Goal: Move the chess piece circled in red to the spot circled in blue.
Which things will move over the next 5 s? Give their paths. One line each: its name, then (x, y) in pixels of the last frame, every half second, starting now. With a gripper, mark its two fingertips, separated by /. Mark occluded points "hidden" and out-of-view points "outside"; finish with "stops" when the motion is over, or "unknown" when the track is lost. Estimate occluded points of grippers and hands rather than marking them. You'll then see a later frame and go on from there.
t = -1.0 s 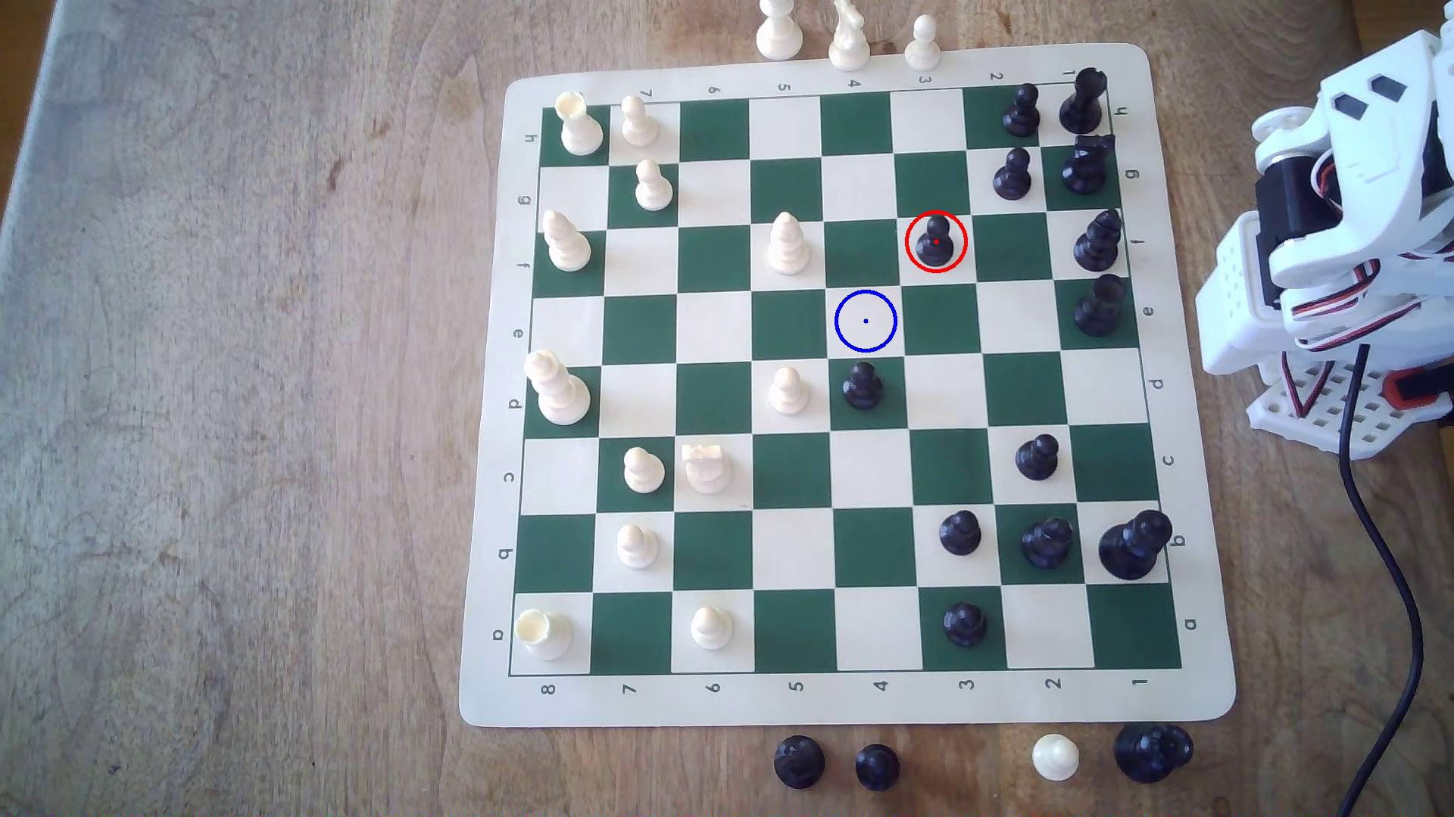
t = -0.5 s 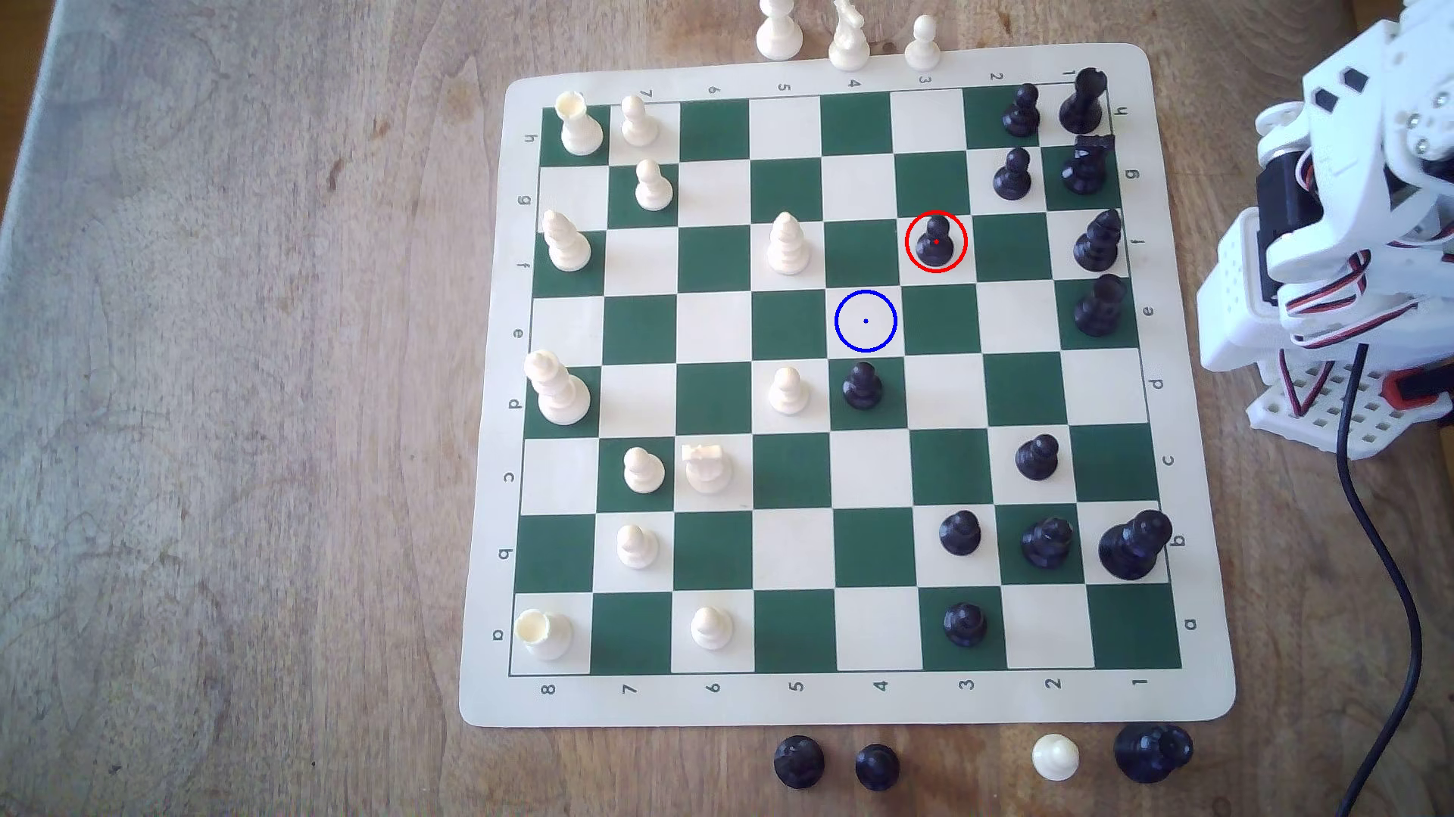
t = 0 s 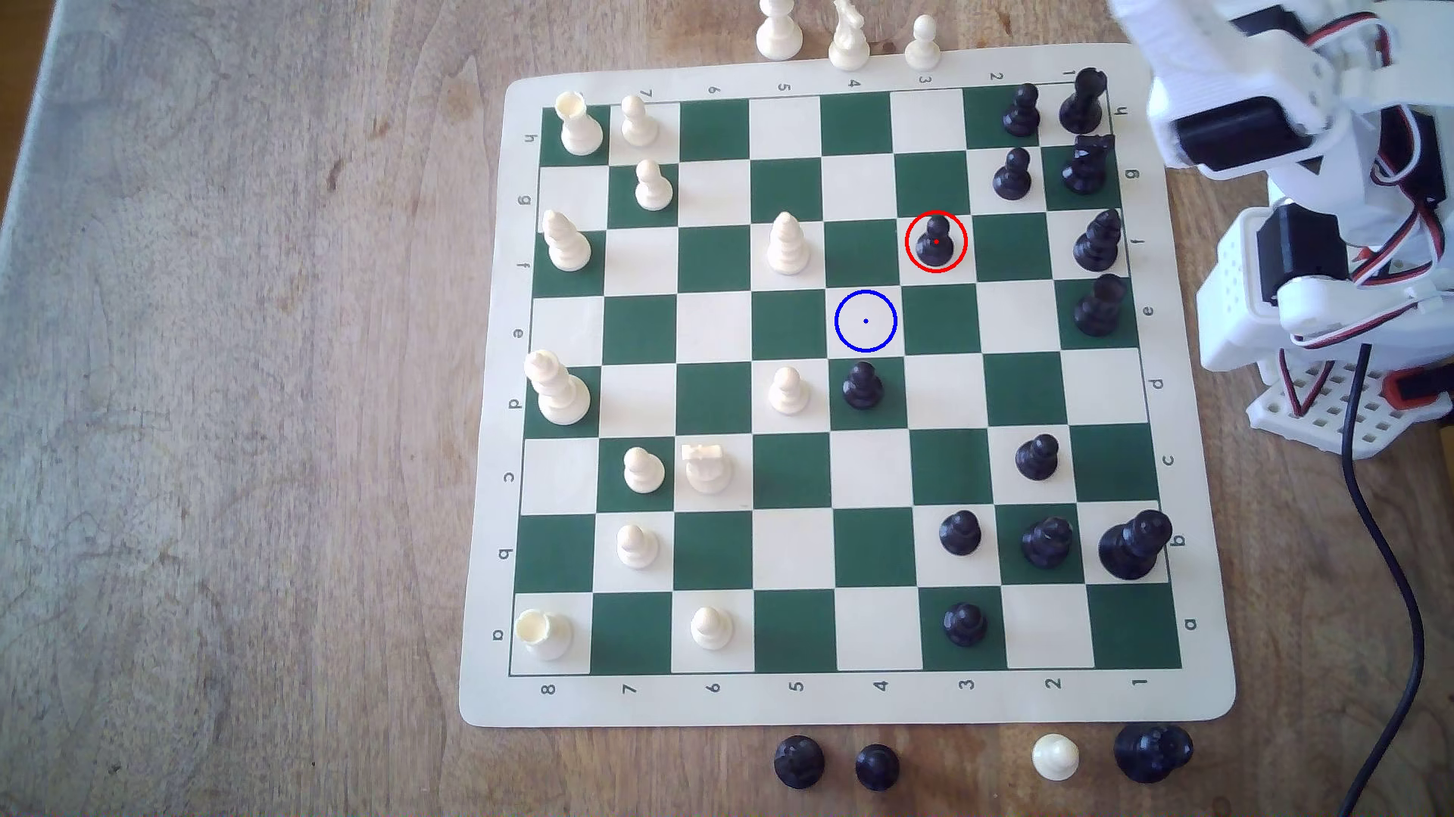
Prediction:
gripper: outside (946, 120)/(946, 120) (978, 141)/(981, 133) (967, 172)/(986, 143) (941, 200)/(964, 166) (941, 255)/(961, 221) (934, 273)/(953, 242) (913, 255)/(931, 227) (905, 251)/(921, 227) (909, 246)/(922, 226) (901, 246)/(907, 237)

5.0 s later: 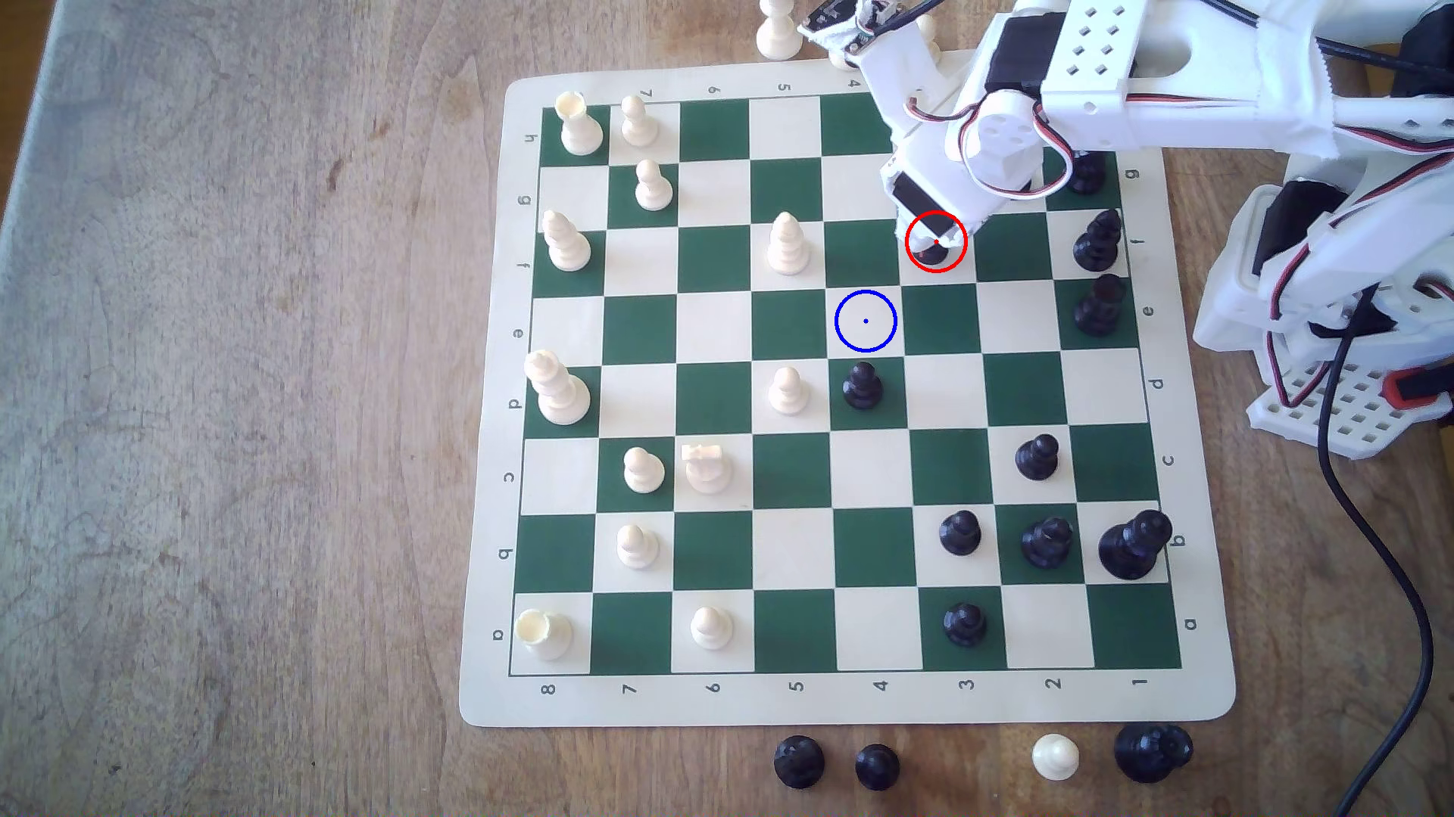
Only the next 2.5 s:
black pawn: (934, 241) (940, 254) (906, 294) (881, 311) (872, 315) (868, 318)
gripper: (901, 246)/(907, 237) (915, 266)/(919, 256) (869, 297)/(872, 286) (859, 322)/(861, 311) (848, 327)/(851, 316) (842, 334)/(844, 323)

